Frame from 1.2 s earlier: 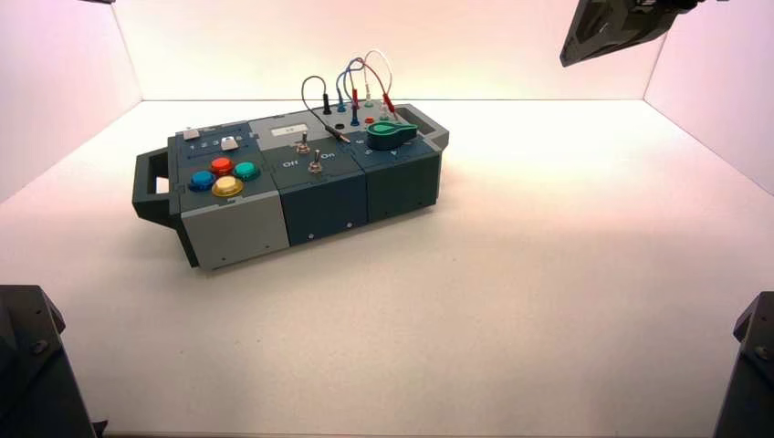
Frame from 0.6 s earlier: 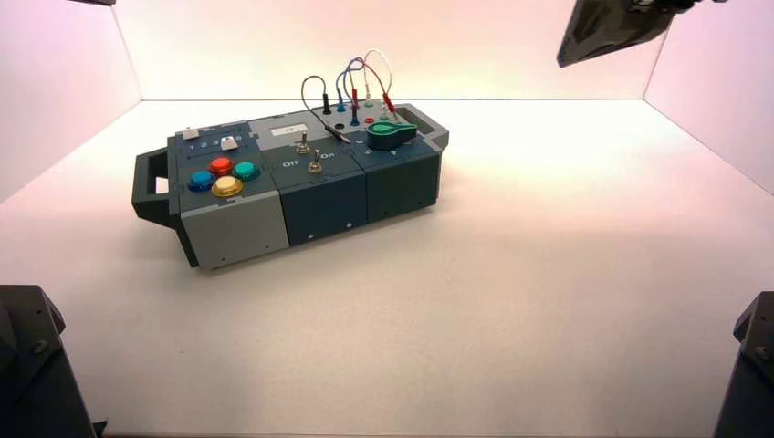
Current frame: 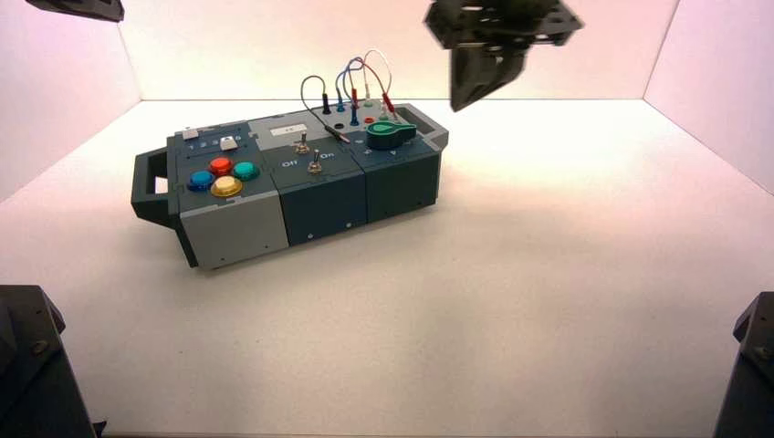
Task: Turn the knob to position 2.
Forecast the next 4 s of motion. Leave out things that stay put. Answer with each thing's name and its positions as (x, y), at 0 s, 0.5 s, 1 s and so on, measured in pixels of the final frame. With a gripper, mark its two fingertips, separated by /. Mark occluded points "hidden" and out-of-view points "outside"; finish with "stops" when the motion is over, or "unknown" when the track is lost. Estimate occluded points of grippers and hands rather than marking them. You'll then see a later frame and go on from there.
robot's right gripper: (464, 96)/(464, 96) (425, 108)/(425, 108) (421, 124)/(421, 124) (414, 130)/(414, 130) (411, 128)/(411, 128) (405, 123)/(405, 123) (404, 120)/(404, 120) (406, 119)/(406, 119) (431, 111)/(431, 111)

